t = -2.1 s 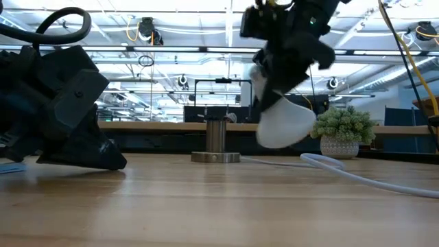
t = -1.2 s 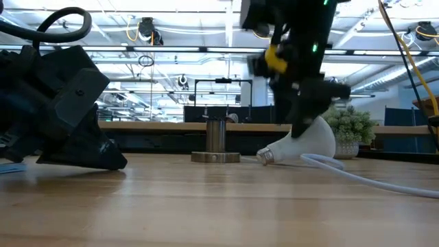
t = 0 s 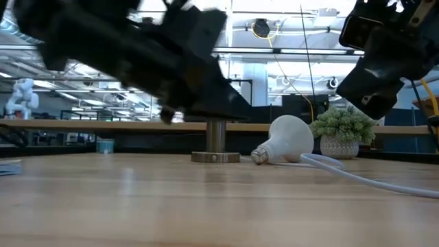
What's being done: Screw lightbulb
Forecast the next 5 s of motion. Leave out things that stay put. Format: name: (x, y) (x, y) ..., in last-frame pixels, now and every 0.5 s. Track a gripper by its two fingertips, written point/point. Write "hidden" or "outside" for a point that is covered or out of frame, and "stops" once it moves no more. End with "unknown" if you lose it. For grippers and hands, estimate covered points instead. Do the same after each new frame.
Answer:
white light bulb: (285, 141) (289, 141) (286, 140) (269, 140) (261, 140) (267, 140) (280, 140) (290, 141) (294, 142) (291, 140) (289, 111)
metal lamp socket base: (215, 144) (215, 144) (215, 144) (215, 144) (215, 144) (215, 144) (215, 144) (219, 144) (229, 145) stops
white power cord: (343, 173) (343, 173) (344, 172) (344, 172) (344, 172) (344, 172) (344, 172) (346, 171) (351, 169) stops
robot's left gripper: (246, 114)/(250, 111) (218, 61)/(219, 61) (204, 78)/(204, 77) (200, 82)/(200, 82) (195, 91)/(195, 91) (194, 91)/(194, 91) (191, 97)/(191, 96) (192, 97)/(192, 97) (191, 97)/(192, 97) (191, 97)/(192, 97) (187, 103)/(187, 102)
robot's right gripper: (338, 92)/(338, 93) (316, 98)/(316, 99) (310, 149)/(310, 149) (300, 140)/(300, 140) (276, 106)/(283, 115) (269, 102)/(282, 118) (277, 104)/(295, 116) (273, 142)/(296, 150) (295, 161)/(313, 159) (295, 161)/(308, 159) (290, 136)/(299, 136)

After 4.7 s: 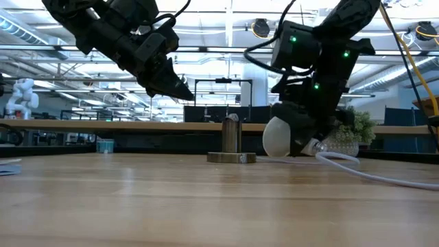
white light bulb: (289, 139) (289, 93) (267, 62) (258, 51) (258, 52) stops
robot's left gripper: (191, 97)/(191, 97) (185, 106)/(185, 105) (213, 87)/(213, 86) (225, 74)/(225, 73) (226, 77)/(226, 76) (226, 77)/(226, 76) (226, 77)/(226, 76) (223, 82)/(223, 80) (223, 83)/(224, 81) (221, 72)/(221, 71) (223, 71)/(223, 70)
robot's right gripper: (294, 156)/(303, 154) (289, 108)/(295, 109) (255, 80)/(257, 86) (254, 63)/(253, 71) (254, 64)/(253, 72) stops

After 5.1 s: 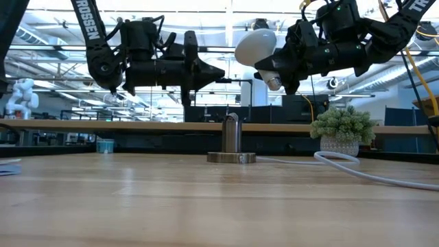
white light bulb: (258, 55) (258, 55) (258, 55) (259, 56) (250, 57) (241, 59) (233, 60) (229, 69) (226, 81) (226, 88) (226, 83)
robot's left gripper: (225, 73)/(225, 71) (229, 73)/(229, 71) (229, 76)/(236, 66) (230, 75)/(238, 61) (235, 83)/(235, 68) (233, 86)/(236, 75) (224, 79)/(222, 65) (226, 73)/(224, 58) (226, 88)/(227, 76) (224, 97)/(226, 86) (226, 90)/(228, 79)
robot's right gripper: (254, 67)/(254, 75) (254, 68)/(254, 76) (254, 68)/(254, 76) (254, 68)/(254, 76) (253, 63)/(252, 72) (227, 71)/(227, 78) (229, 72)/(231, 79) (216, 81)/(218, 88) (222, 99)/(224, 104) (221, 124)/(223, 127) (229, 117)/(231, 121)

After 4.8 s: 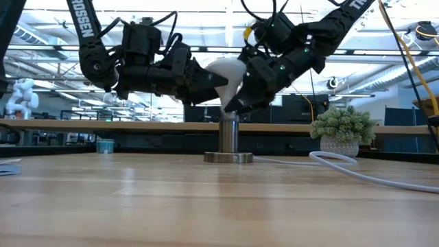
white light bulb: (226, 83) (225, 83) (223, 83) (219, 74) (211, 86) stops
metal lamp socket base: (228, 144) (215, 144) (208, 144) (209, 144) (208, 144) stops
white power cord: (347, 170) (340, 171) (336, 172) stops
robot's left gripper: (226, 91)/(228, 80) (225, 91)/(227, 81) (225, 91)/(227, 81) (222, 84)/(222, 73) (214, 98)/(218, 91) (216, 93)/(220, 86) (219, 88)/(222, 80) (215, 102)/(218, 96) (218, 96)/(221, 88) stops
robot's right gripper: (225, 113)/(227, 117) (229, 115)/(231, 120) (230, 100)/(231, 106) (223, 90)/(224, 95) (216, 98)/(217, 102) (215, 93)/(216, 96) (217, 95)/(218, 99) (217, 95)/(218, 98) stops

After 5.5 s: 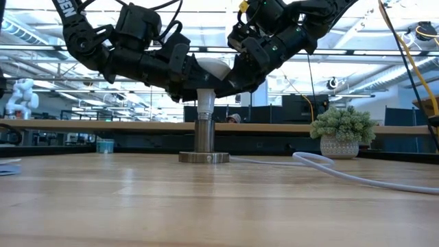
robot's left gripper: (217, 94)/(223, 84) (216, 92)/(224, 82) (214, 93)/(224, 83) (215, 84)/(225, 78) (213, 86)/(224, 78) (217, 94)/(230, 85) (220, 97)/(231, 88) (219, 97)/(231, 88) (213, 98)/(224, 90) stops
robot's right gripper: (215, 92)/(215, 95) (213, 91)/(214, 94) (212, 89)/(214, 93) (212, 88)/(213, 92) (212, 88)/(213, 92) (215, 93)/(216, 96) (216, 94)/(217, 98) (224, 85)/(225, 89) (224, 85)/(225, 90) (235, 97)/(235, 101) (255, 114)/(254, 116)

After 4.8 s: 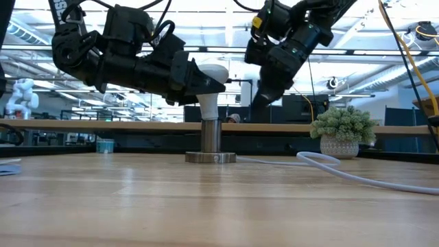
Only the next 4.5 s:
robot's left gripper: (215, 97)/(225, 89) (215, 97)/(225, 88) (215, 98)/(225, 89) (213, 103)/(224, 92) (213, 106)/(224, 92) (214, 106)/(224, 92) (215, 105)/(224, 92) (215, 106)/(223, 94) (214, 106)/(223, 95) (218, 102)/(227, 90)
robot's right gripper: (250, 110)/(249, 113) (261, 126)/(260, 128) (247, 90)/(247, 92) (253, 71)/(252, 74) (250, 91)/(250, 93) (240, 98)/(241, 100) (236, 113)/(236, 115) (226, 111)/(226, 113) (222, 113)/(222, 113) (221, 109)/(221, 109)

